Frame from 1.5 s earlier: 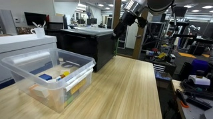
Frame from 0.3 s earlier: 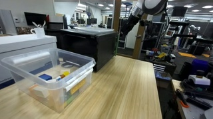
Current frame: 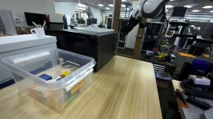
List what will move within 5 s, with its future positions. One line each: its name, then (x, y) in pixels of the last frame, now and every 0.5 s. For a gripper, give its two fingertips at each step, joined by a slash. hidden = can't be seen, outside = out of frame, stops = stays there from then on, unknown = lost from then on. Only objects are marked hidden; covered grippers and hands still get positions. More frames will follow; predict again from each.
gripper: (126, 35)/(121, 36) (125, 34)/(120, 36) (124, 35)/(119, 37) (123, 37)/(118, 38) (122, 37)/(117, 38) (121, 37)/(116, 38) (120, 37)/(115, 38) (119, 39)/(115, 39) (120, 38)/(115, 39) (118, 40)/(114, 41) (117, 41)/(116, 41)

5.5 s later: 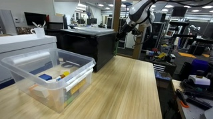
black microwave door with green handle: (106, 50) (107, 50) (108, 50) (109, 50) (110, 51) (111, 51) (111, 51) (112, 51) stops
gripper: (117, 41)/(116, 41) (117, 41)/(116, 41) (123, 42)/(122, 42) (124, 43)/(124, 43) (126, 43)/(125, 43) (128, 44)/(127, 44) (129, 44)/(128, 44) (130, 44)/(129, 45) (132, 45)/(131, 45) (133, 46)/(132, 46) (134, 47)/(132, 47)

